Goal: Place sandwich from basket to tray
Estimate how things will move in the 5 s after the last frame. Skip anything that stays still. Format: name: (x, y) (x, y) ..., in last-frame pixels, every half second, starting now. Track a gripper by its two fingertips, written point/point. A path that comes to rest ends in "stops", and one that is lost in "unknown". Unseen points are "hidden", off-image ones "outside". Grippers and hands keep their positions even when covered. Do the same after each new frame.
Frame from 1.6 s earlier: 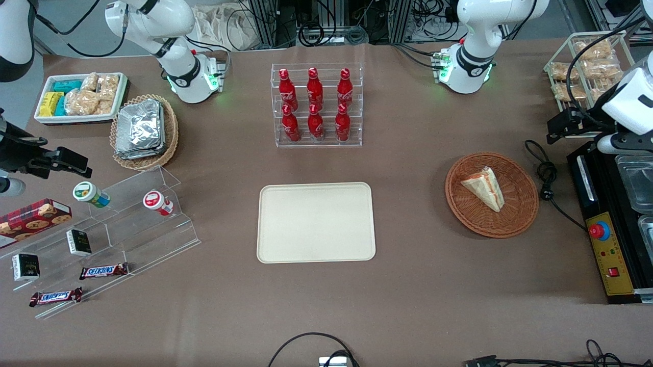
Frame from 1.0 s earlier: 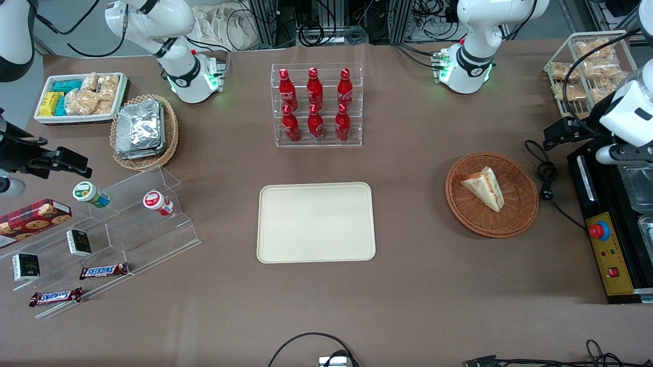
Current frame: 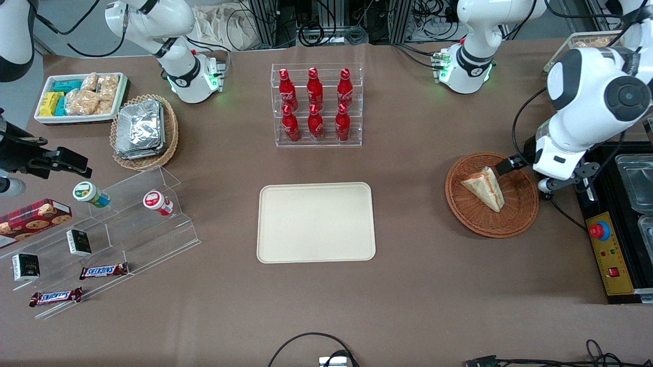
triangular sandwich: (486, 189) (486, 189) (486, 189) (486, 189) (486, 189) (486, 189) (487, 189) (490, 192) (484, 195) (479, 197) (467, 199)
gripper: (501, 172)/(530, 160) (492, 175)/(517, 161) (484, 179)/(507, 166) (479, 183)/(502, 171) (476, 187)/(498, 175) (478, 187)/(490, 180) (480, 186)/(488, 182) (488, 183)/(497, 180) (486, 186)/(496, 185) (484, 188)/(494, 187) (465, 185)/(475, 185)

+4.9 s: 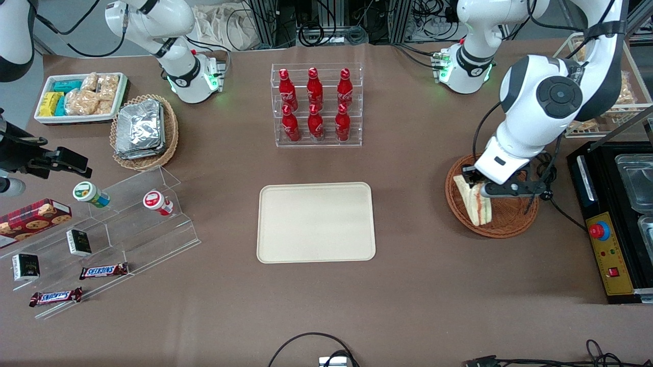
triangular sandwich: (474, 199) (440, 202) (406, 205) (373, 208) (357, 210) (352, 210) (351, 210) (351, 210) (351, 210) hidden (351, 210)
gripper: (471, 186)/(481, 186) (434, 184)/(442, 185) (401, 182)/(408, 183) (368, 192)/(375, 193) (356, 199)/(363, 200) (350, 200)/(357, 201) (348, 201)/(356, 202) (344, 201)/(362, 203) (338, 205)/(366, 207) (343, 219)/(373, 217) (362, 228)/(394, 220)

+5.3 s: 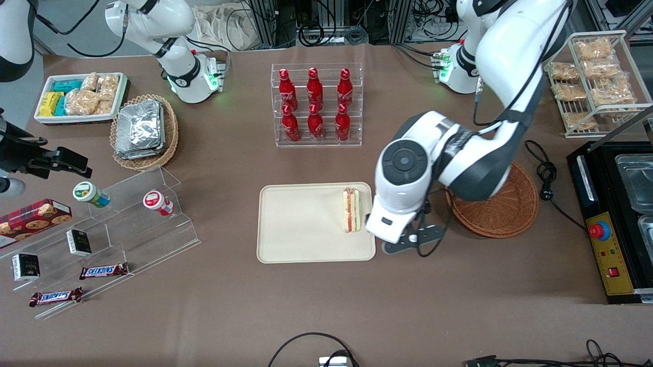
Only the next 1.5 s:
gripper: (379, 229)/(413, 218) (431, 233)/(465, 216) (458, 229)/(496, 215) (519, 200)/(561, 193)

